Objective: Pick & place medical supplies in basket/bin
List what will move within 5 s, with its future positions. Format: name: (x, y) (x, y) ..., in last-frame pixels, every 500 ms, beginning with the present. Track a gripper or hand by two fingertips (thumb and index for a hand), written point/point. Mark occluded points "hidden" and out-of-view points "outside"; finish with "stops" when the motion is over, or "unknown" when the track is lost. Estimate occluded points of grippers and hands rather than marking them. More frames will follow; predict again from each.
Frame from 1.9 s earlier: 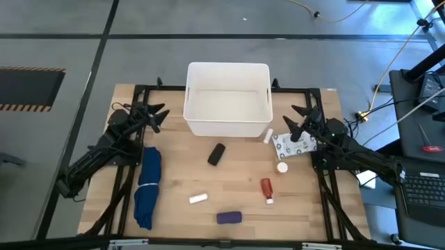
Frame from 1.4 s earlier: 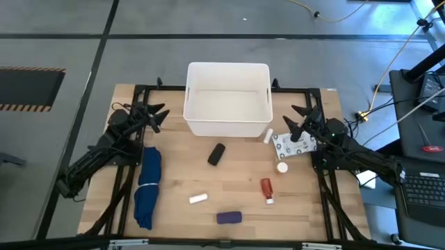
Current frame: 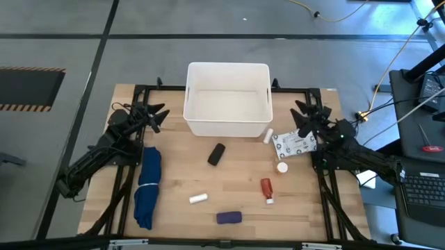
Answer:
robot's right gripper: (292, 108)/(297, 100) (304, 92)/(314, 84) (285, 107)/(293, 94) (280, 154)/(281, 140) (282, 172)/(283, 158) (284, 174)/(285, 158) (284, 175)/(287, 158) (280, 178)/(282, 162) (279, 177)/(280, 165) (278, 175)/(279, 166) (268, 133)/(270, 123)

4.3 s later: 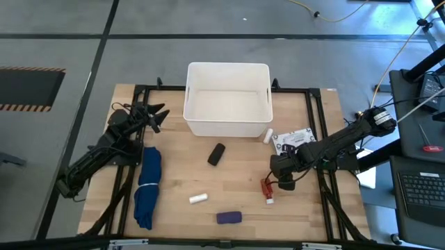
orange pill bottle with white cap: hidden hidden (260, 83) hidden hidden hidden hidden (230, 105) stops
human hand: outside outside outside outside outside (241, 236)/(249, 229) (244, 237)/(250, 231) (241, 235)/(249, 229) (252, 244)/(261, 236) outside outside
robot's right gripper: (279, 175)/(280, 166) (274, 161)/(275, 151) (260, 86)/(266, 75) (235, 75)/(238, 65) (228, 102)/(230, 95) (228, 108)/(230, 100) (229, 109)/(232, 101) (228, 109)/(232, 98) (231, 95)/(236, 83) (258, 102)/(261, 86) (259, 121)/(264, 105)

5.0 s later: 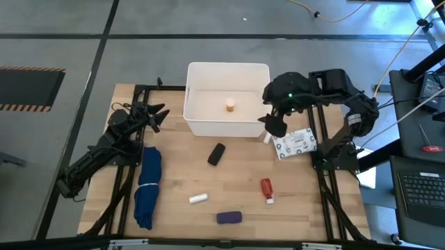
black bandage roll: (216, 154) (216, 154) (216, 154) (216, 154) (216, 154) hidden hidden hidden hidden (230, 90) hidden
robot's left gripper: (165, 105)/(170, 110) (165, 105)/(170, 110) (164, 101)/(167, 107) (168, 94)/(170, 104) (204, 115)/(206, 127) (224, 145)/(227, 157) (213, 156)/(221, 164) (209, 156)/(216, 163) (213, 161)/(216, 164) (232, 124)/(234, 127) (220, 90)/(222, 93)
robot's right gripper: (259, 121)/(264, 105) (264, 124)/(269, 107) (270, 124)/(278, 110) (279, 127)/(285, 114) (306, 115)/(310, 103) (313, 116)/(317, 102) stops

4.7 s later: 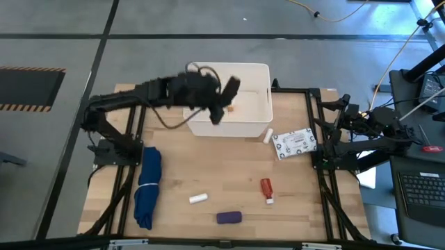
black bandage roll: (230, 90) hidden hidden hidden hidden (227, 122) stops
robot's left gripper: (229, 98)/(231, 102) (220, 92)/(221, 94) (224, 107)/(225, 110) (225, 110)/(225, 113) (224, 117)/(224, 120) (226, 113)/(226, 120) (236, 91)/(237, 100) (234, 62)/(236, 72) (236, 75)/(237, 85) (246, 89)/(245, 96) (236, 84)/(236, 89)
robot's right gripper: (311, 118)/(316, 104) (312, 118)/(316, 104) (312, 115)/(318, 102) (312, 115)/(318, 102) (312, 115)/(318, 102) (312, 115)/(318, 102) (314, 111)/(319, 98) (287, 121)/(294, 108) (281, 137)/(285, 123) (279, 138)/(283, 124) (278, 137)/(281, 123)

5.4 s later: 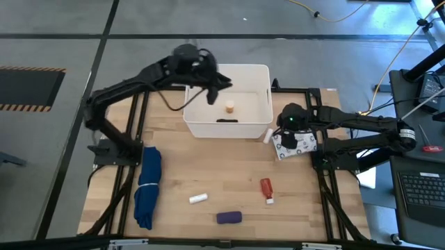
black bandage roll: (227, 122) (225, 122) (222, 122) (222, 122) (222, 122) (222, 122) (221, 122) (219, 122) stops
white gauze roll: (268, 136) (268, 136) (268, 136) (268, 136) hidden hidden hidden (266, 124) (269, 125) (275, 135) (276, 137)
white printed packet: (295, 144) (295, 144) (295, 144) (295, 144) (296, 144) (297, 144) (298, 144) (284, 139) (272, 139) (274, 141) (283, 139)
white plastic bin: (228, 101) (227, 101) (224, 101) (224, 101) (224, 101) (224, 101) (223, 101) (221, 101) stops
robot's left gripper: (230, 81)/(231, 84) (202, 89)/(203, 92) (201, 100)/(203, 103) (201, 99)/(202, 101) (201, 99)/(202, 102) (201, 99)/(202, 102) (201, 99)/(202, 102) (209, 100)/(210, 105) (220, 107)/(222, 112) (225, 111)/(226, 117) (225, 111)/(226, 117)
robot's right gripper: (278, 134)/(281, 120) (275, 136)/(275, 122) (267, 137)/(265, 123) (270, 141)/(268, 128) (270, 146)/(266, 134) (270, 145)/(268, 137) (270, 140)/(269, 137) (267, 130)/(267, 127) (269, 125)/(269, 123) (277, 144)/(277, 141) (281, 143)/(281, 140)

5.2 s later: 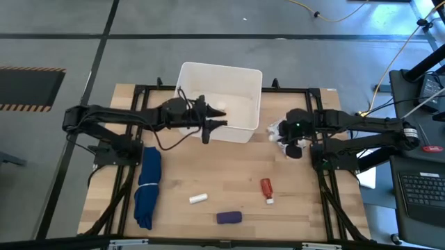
white gauze roll: (275, 136) (266, 117) (261, 117) (256, 118) (245, 114) (235, 109) hidden hidden hidden (213, 121) (213, 121)
robot's left gripper: (227, 115)/(228, 122) (246, 119)/(247, 130) (255, 113)/(256, 122) (255, 115)/(256, 118) (254, 113)/(255, 116) (238, 104)/(239, 107) (224, 106)/(225, 108) (215, 109)/(216, 111) (215, 105)/(218, 109) (218, 100)/(220, 106) (233, 130)/(229, 141)
robot's right gripper: (277, 141)/(277, 138) (266, 120)/(266, 117) (253, 124)/(253, 121) (252, 124)/(252, 120) (253, 125)/(253, 118) (264, 114)/(267, 100) (263, 114)/(267, 100) (259, 117)/(262, 103) (260, 118)/(263, 105) (263, 121)/(266, 108) (266, 124)/(268, 110)

